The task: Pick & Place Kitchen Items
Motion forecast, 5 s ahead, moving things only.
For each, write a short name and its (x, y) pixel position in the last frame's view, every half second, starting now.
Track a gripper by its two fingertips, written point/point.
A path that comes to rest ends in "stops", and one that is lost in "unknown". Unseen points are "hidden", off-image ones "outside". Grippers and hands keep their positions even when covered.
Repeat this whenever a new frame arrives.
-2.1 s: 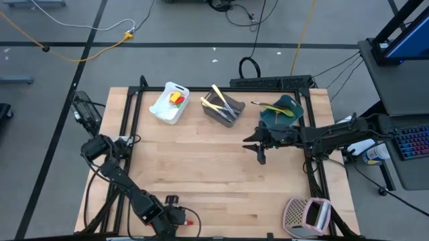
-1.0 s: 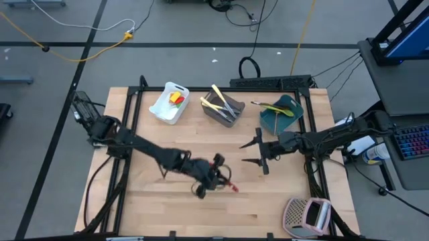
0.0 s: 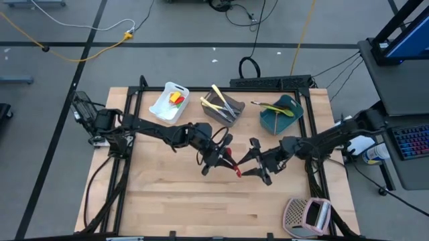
red spoon: (234, 163) (233, 164) (235, 165) (239, 164) (256, 137) (267, 126) (276, 118) stops
robot's left gripper: (236, 168)/(235, 169) (236, 168)/(235, 169) (235, 168)/(234, 170) (239, 160)/(236, 167) (239, 151)/(237, 160) (238, 153)/(236, 162) (237, 153)/(235, 162) (237, 158)/(234, 167) (237, 158)/(234, 167) (223, 146)/(222, 155) (193, 134)/(193, 144)
robot's right gripper: (241, 174)/(238, 164) (235, 176)/(232, 169) (233, 173)/(233, 171) (235, 170)/(235, 168) (247, 145)/(247, 143) (263, 117)/(264, 115) (268, 116)/(268, 114) (266, 116)/(267, 112) (263, 116)/(266, 110) (262, 127)/(264, 120) (265, 140)/(266, 134)

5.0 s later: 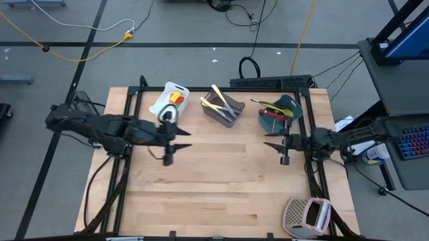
robot's left gripper: (193, 134)/(193, 144) (170, 133)/(170, 143) (164, 136)/(163, 146) (164, 141)/(163, 150) (165, 142)/(165, 151) (166, 142)/(165, 151) (166, 150)/(164, 159) stops
robot's right gripper: (265, 140)/(266, 134) (273, 153)/(272, 147) (278, 151)/(278, 148) (275, 152)/(275, 151) (274, 153)/(274, 153) (273, 154)/(273, 154) stops

